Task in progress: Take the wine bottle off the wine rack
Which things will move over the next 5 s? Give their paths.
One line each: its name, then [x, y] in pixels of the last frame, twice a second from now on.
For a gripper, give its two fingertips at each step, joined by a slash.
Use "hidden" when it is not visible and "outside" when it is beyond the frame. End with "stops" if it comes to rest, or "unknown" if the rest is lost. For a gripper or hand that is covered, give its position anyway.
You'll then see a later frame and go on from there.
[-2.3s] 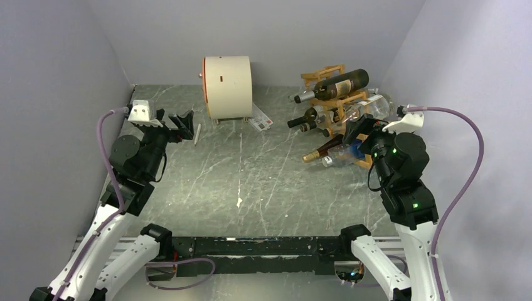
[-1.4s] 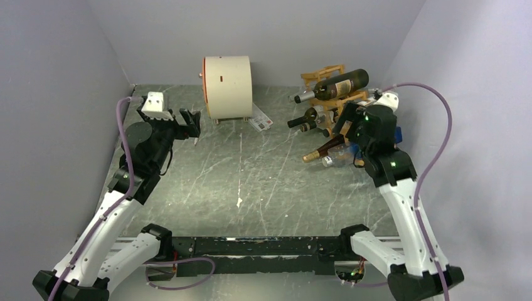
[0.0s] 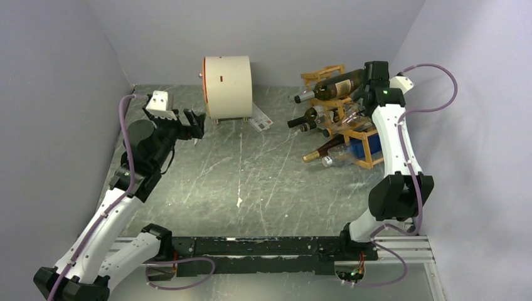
robot's left gripper: [178, 109]/[204, 113] [179, 109]/[204, 113] [179, 110]/[204, 113] [179, 110]/[204, 113] [182, 110]/[206, 114] [243, 117]/[259, 120] [295, 131]/[309, 131] [316, 125]/[332, 129] [318, 135]/[334, 140] [328, 135]/[339, 138] [334, 136]/[339, 138]
robot's right gripper: [360, 102]/[377, 122] [361, 103]/[376, 123] [362, 103]/[376, 123] [361, 102]/[374, 123] [361, 102]/[372, 123] [359, 102]/[370, 123] stops

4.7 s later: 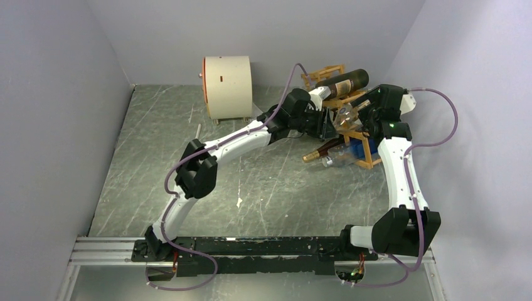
clear glass bottle: [359, 112] [359, 112] [357, 113] [354, 114] [353, 115] [352, 116] stops
robot's left gripper: [334, 135]/[339, 137] [334, 137]/[339, 139] [330, 133]/[336, 134] [327, 126]/[333, 127] [323, 125]/[329, 126] [320, 123]/[325, 124] [320, 124]/[325, 124] [319, 124]/[324, 125] [319, 125]/[323, 125] [306, 121]/[317, 122] [273, 109]/[287, 110]
robot's right gripper: [354, 102]/[367, 123] [354, 103]/[367, 122] [353, 105]/[367, 121] [348, 102]/[371, 112] [324, 121]/[348, 113] [327, 131]/[352, 114] [327, 139]/[342, 116] [321, 129]/[331, 105] [318, 123]/[325, 104] [319, 114]/[323, 104] [321, 113]/[326, 104]

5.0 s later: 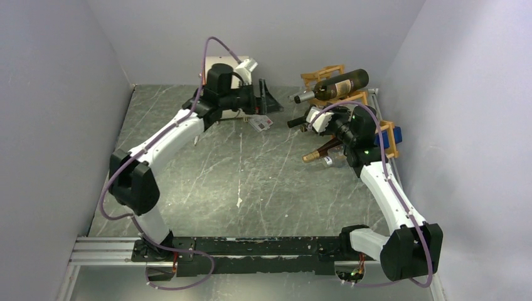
clear glass bottle: [349, 117] [353, 116] [357, 115] [359, 113] [358, 111] [355, 108] [342, 111] [300, 121] [244, 138] [223, 148] [215, 147]
robot's left gripper: [269, 109]/[283, 110] [243, 114]/[259, 117] [239, 123]/[255, 125] [238, 125]/[254, 127] [238, 125]/[254, 127] [237, 126]/[253, 128] [236, 126]/[253, 128] [211, 120]/[233, 121] [178, 121]/[204, 121] [158, 125]/[186, 126] [150, 128]/[179, 126]
robot's right gripper: [321, 113]/[326, 104] [326, 105]/[334, 96] [332, 96]/[342, 90] [342, 86]/[353, 81] [347, 71]/[358, 67] [348, 70]/[359, 66] [338, 80]/[349, 75] [287, 96]/[295, 88] [229, 116]/[235, 109] [207, 130]/[212, 122] [200, 132]/[205, 125]

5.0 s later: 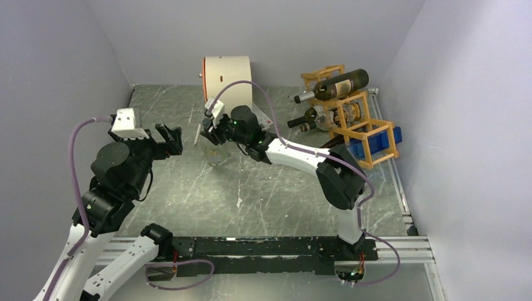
robot's left gripper: [150, 129]/[179, 127] [148, 132]/[177, 130] [148, 131]/[176, 129] [147, 131]/[176, 129] [157, 129]/[185, 128] [163, 128]/[190, 128] stops
robot's right gripper: [200, 132]/[205, 125] [199, 133]/[204, 126] [196, 131]/[204, 121] [198, 118]/[212, 99] [260, 135]/[278, 117] [302, 158]/[317, 139] [331, 173]/[340, 149] [340, 163]/[344, 139] [339, 166]/[342, 142] [342, 165]/[344, 142] [342, 162]/[343, 145]

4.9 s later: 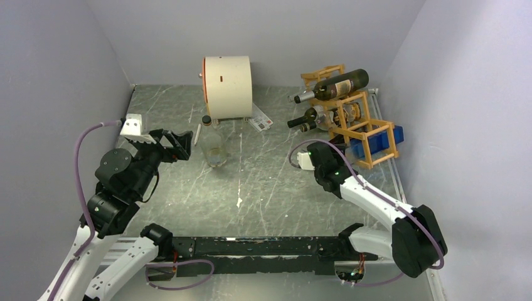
blue square bottle: [368, 146] [353, 151] [334, 166] [315, 181] [300, 189] hidden [243, 138] [238, 128] [234, 121] stops
robot's right gripper: [343, 162]/[343, 145] [325, 170]/[324, 153] [308, 179]/[306, 163] [297, 194]/[297, 177] [288, 204]/[290, 186] [256, 185]/[264, 166] [243, 140]/[254, 125] [231, 116]/[243, 105] [227, 110]/[239, 99] [226, 110]/[239, 99] [222, 107]/[236, 96]

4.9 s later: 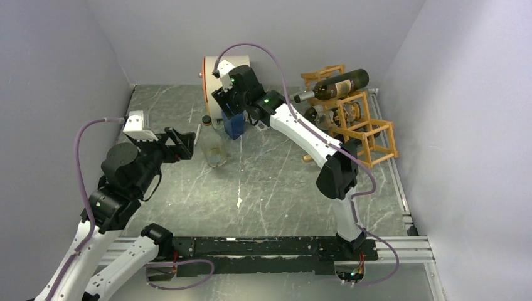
blue square bottle: [234, 121] [239, 121] [245, 121] [261, 133] [268, 138] [268, 138] [268, 138] [270, 155] [276, 165] stops
robot's left gripper: [168, 133]/[193, 132] [171, 133]/[196, 132] [174, 129]/[198, 127] [170, 129]/[192, 121] [170, 126]/[194, 118] [175, 125]/[199, 123] [175, 128]/[199, 127] [178, 129]/[202, 128] stops
robot's right gripper: [223, 108]/[237, 97] [216, 104]/[235, 89] [222, 92]/[244, 73] [251, 111]/[275, 92] [268, 128]/[294, 120] [255, 130]/[277, 133] [245, 124]/[262, 125] [242, 146]/[258, 144] [242, 161]/[264, 155] [271, 144]/[294, 150] [274, 151]/[294, 159]

